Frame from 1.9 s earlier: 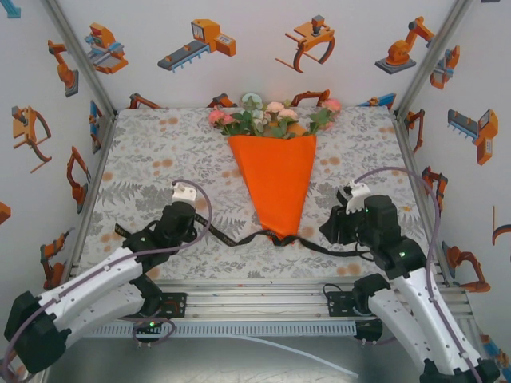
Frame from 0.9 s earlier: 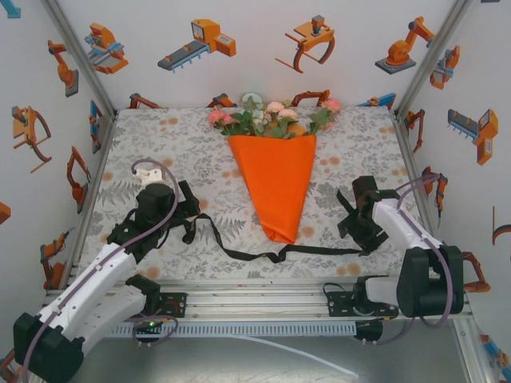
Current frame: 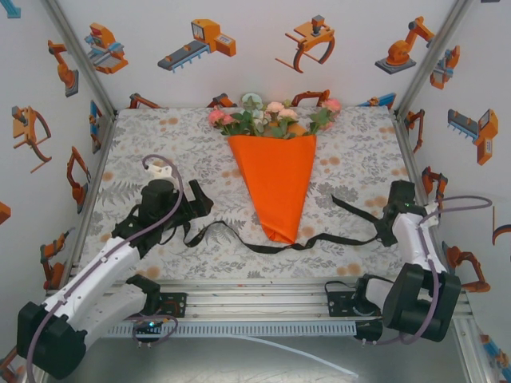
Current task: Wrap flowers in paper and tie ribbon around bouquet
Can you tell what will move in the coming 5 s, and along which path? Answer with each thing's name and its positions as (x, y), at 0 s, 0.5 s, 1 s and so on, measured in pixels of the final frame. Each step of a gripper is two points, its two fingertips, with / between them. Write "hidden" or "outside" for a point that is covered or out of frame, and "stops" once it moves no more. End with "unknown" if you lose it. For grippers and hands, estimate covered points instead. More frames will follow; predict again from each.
orange-wrapped flower bouquet: (274, 160) (274, 160) (274, 160) (275, 158) (277, 165) (276, 175) stops
robot's left gripper: (178, 195)/(203, 189) (213, 177)/(233, 166) (232, 176)/(248, 166) (245, 171)/(248, 169) (247, 166)/(247, 166) (244, 189)/(248, 186) (231, 188)/(242, 180) (197, 180)/(211, 173) (160, 208)/(181, 195) (155, 220)/(176, 201) (156, 221)/(177, 203)
robot's right gripper: (394, 230)/(398, 239) (338, 183)/(352, 197) (311, 182)/(320, 190) (302, 182)/(305, 185) (301, 185)/(301, 185) (304, 202)/(306, 205) (318, 188)/(328, 198) (373, 202)/(386, 217) (378, 220)/(388, 233) (384, 214)/(384, 214) (386, 219)/(401, 237)

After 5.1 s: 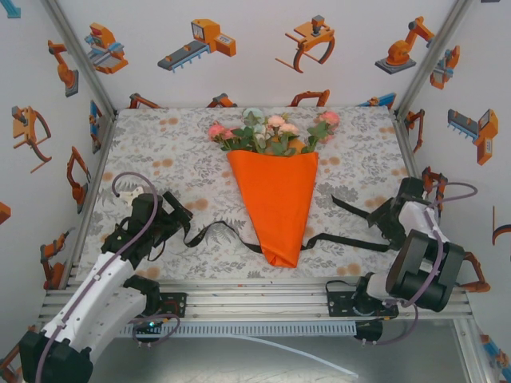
black ribbon: (275, 239) (274, 237) (266, 232) (263, 228) (263, 225) (260, 212) (260, 202) stops
robot's left gripper: (156, 221)/(177, 203) (155, 221)/(176, 203) (154, 229)/(175, 209) (166, 237)/(177, 224) (174, 218)/(174, 218) (178, 174)/(178, 174) (176, 161)/(176, 161) (179, 158)/(179, 158) (200, 162)/(200, 162) (213, 172)/(213, 172) (212, 176)/(212, 176)
robot's right gripper: (384, 222)/(398, 239) (389, 227)/(389, 227) (379, 186)/(379, 186) (364, 174)/(364, 174) (364, 175)/(364, 175) (374, 165)/(374, 165) (381, 151)/(381, 151) (375, 145)/(375, 145) (333, 147)/(333, 147) (232, 161)/(244, 161) (274, 146)/(290, 151)

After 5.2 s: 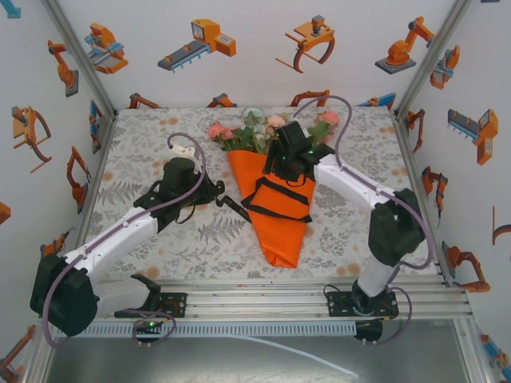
black ribbon: (260, 201) (260, 201) (251, 196) (247, 196) (248, 198) (248, 197) (249, 195) (249, 194) (257, 194) (262, 194) (262, 194)
robot's left gripper: (213, 177)/(213, 177) (210, 181)/(210, 181) (206, 181)/(206, 181) (206, 182)/(206, 182) (210, 182)/(210, 182) (210, 183)/(210, 183) (207, 182)/(211, 182) (201, 179)/(214, 178) (206, 181)/(219, 180) (218, 184)/(228, 184) (242, 186)/(251, 187)
robot's right gripper: (270, 159)/(285, 164) (261, 170)/(266, 172) (241, 152)/(241, 152) (221, 146)/(233, 148) (236, 169)/(247, 167) (216, 185)/(222, 175) (216, 176)/(216, 176) (244, 142)/(244, 142) (284, 155)/(286, 151) (297, 167)/(308, 160) (286, 165)/(300, 159)

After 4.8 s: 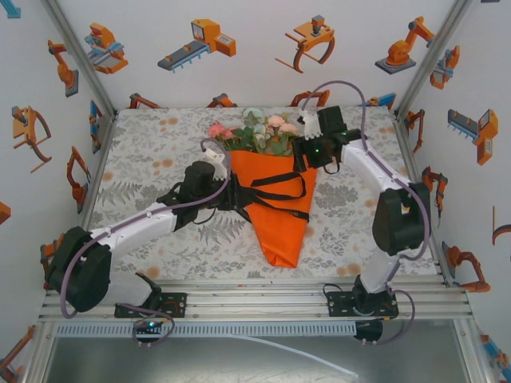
robot's left gripper: (239, 187)/(248, 187) (242, 185)/(251, 186) (241, 184)/(249, 185) (241, 184)/(249, 185) (240, 184)/(249, 184) (267, 184)/(275, 190) (284, 199)/(291, 211) (288, 200)/(288, 200) (289, 195)/(289, 195) (290, 194)/(290, 194) (290, 186)/(290, 186)
robot's right gripper: (294, 158)/(308, 154) (268, 167)/(279, 158) (266, 175)/(271, 170) (264, 182)/(271, 173) (270, 173)/(270, 173) (304, 135)/(304, 135) (311, 142)/(311, 142) (301, 163)/(301, 163) (293, 197)/(293, 197) (298, 192)/(302, 188) (315, 191)/(319, 195)

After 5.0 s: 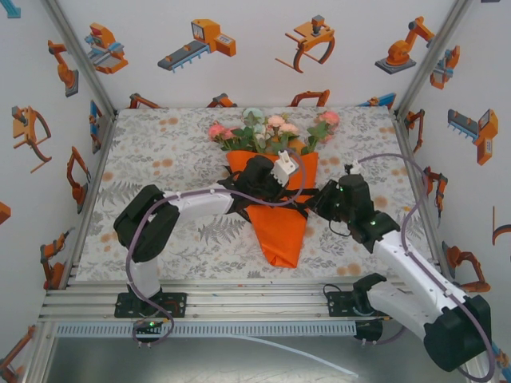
robot's right gripper: (315, 191)/(319, 194) (314, 188)/(324, 193) (301, 180)/(309, 182) (292, 193)/(294, 193) (303, 181)/(308, 183) (303, 201)/(309, 207) (294, 195)/(303, 203) (304, 204)/(306, 205) (290, 190)/(294, 189) (282, 202)/(288, 196) (281, 194)/(288, 187)

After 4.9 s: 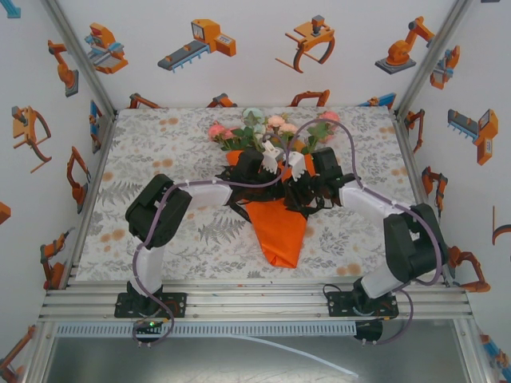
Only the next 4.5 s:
robot's left gripper: (290, 183)/(290, 183) (290, 182)/(290, 182) (285, 185)/(285, 185) (282, 186)/(285, 187) (274, 181)/(277, 180) (278, 201)/(282, 198) (277, 204)/(282, 198) (279, 204)/(282, 201) (277, 198)/(277, 198) (276, 185)/(276, 185)
robot's right gripper: (281, 193)/(287, 187) (284, 202)/(292, 193) (285, 203)/(290, 195) (288, 200)/(288, 200) (290, 202)/(290, 202) (291, 199)/(291, 199) (291, 200)/(291, 200) (291, 200)/(291, 200) (288, 194)/(293, 189) (284, 195)/(292, 186)

